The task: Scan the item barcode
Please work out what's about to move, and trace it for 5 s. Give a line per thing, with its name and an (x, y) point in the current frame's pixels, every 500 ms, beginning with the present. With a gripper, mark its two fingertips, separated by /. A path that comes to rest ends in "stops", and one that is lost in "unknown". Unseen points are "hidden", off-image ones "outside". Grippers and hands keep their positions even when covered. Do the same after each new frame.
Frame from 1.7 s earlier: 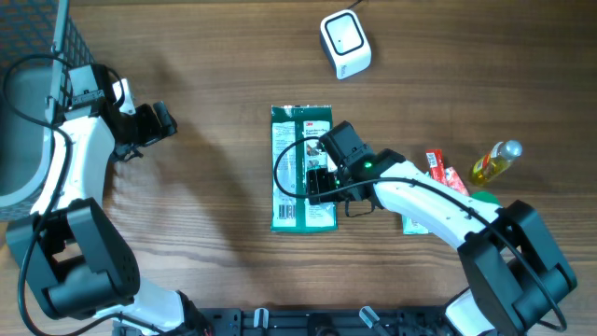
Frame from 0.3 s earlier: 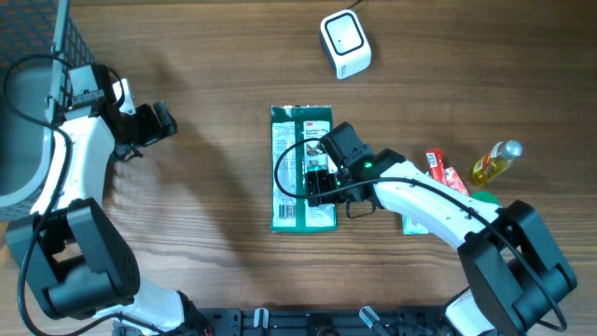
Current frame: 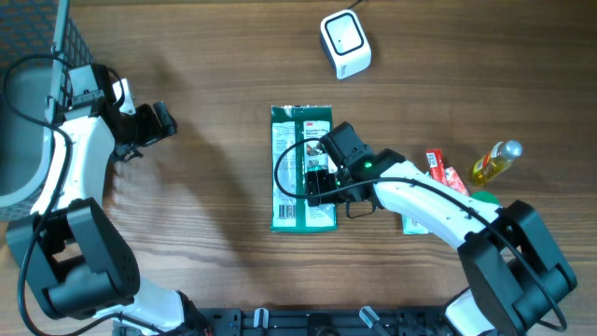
robot's left gripper: (136, 144)/(174, 125) (160, 145)/(193, 125) (247, 149)/(247, 149) (269, 165)/(269, 165) (271, 165)/(271, 165) (275, 170)/(275, 170) (276, 171)/(276, 171) (276, 170)/(276, 170) (264, 165)/(268, 164) (279, 169)/(289, 167) (285, 168)/(287, 167)

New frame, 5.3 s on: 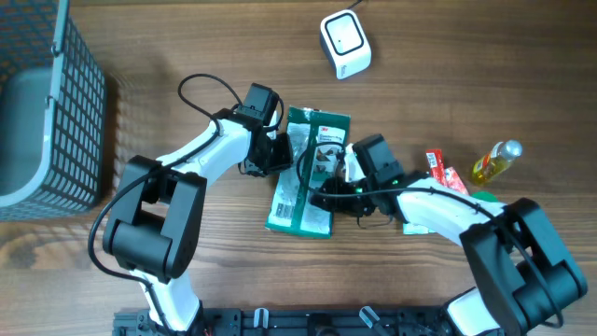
green 3M gloves packet: (309, 173) (308, 172) (305, 173) (305, 173) (304, 172) (278, 86) (310, 22) (337, 10) (340, 43) (347, 95) (357, 141)
robot's left gripper: (286, 167)/(287, 167) (286, 167)/(287, 167) (277, 167)/(282, 165) (182, 160)/(208, 136) (176, 163)/(205, 134) stops
robot's right gripper: (313, 202)/(325, 205) (308, 198)/(314, 199) (301, 202)/(301, 202) (302, 203)/(303, 203) (301, 202)/(302, 202) (307, 117)/(307, 116) (319, 16)/(319, 16) (348, 7)/(349, 7) (337, 32)/(338, 32) (342, 59)/(343, 59) (375, 201)/(386, 199)

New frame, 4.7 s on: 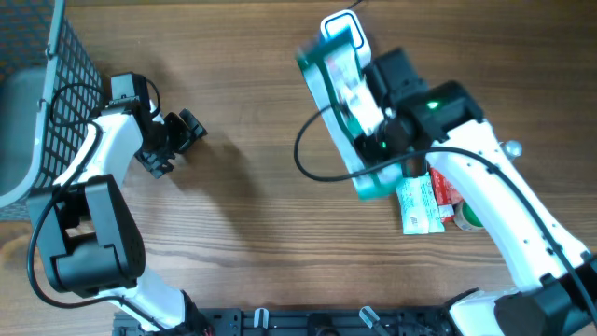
green 3M gloves packet: (350, 116) (362, 158) (369, 183) stops
robot's right gripper: (368, 154)/(369, 153) (369, 196)/(402, 192) (348, 167)/(392, 163) (345, 163)/(388, 159) (342, 163)/(385, 159) (342, 146)/(387, 142) (491, 170)/(550, 168) (445, 172)/(504, 159) (414, 177)/(461, 170) stops

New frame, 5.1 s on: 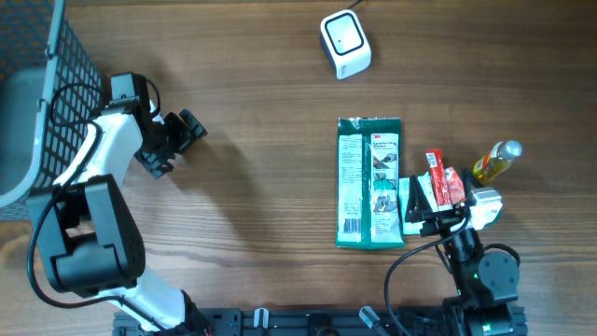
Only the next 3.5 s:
robot's left gripper: (175, 163)/(204, 134) (115, 122)/(157, 96) (112, 180)/(159, 170) (106, 167)/(158, 176) (140, 170)/(180, 164) (149, 182)/(196, 175) stops

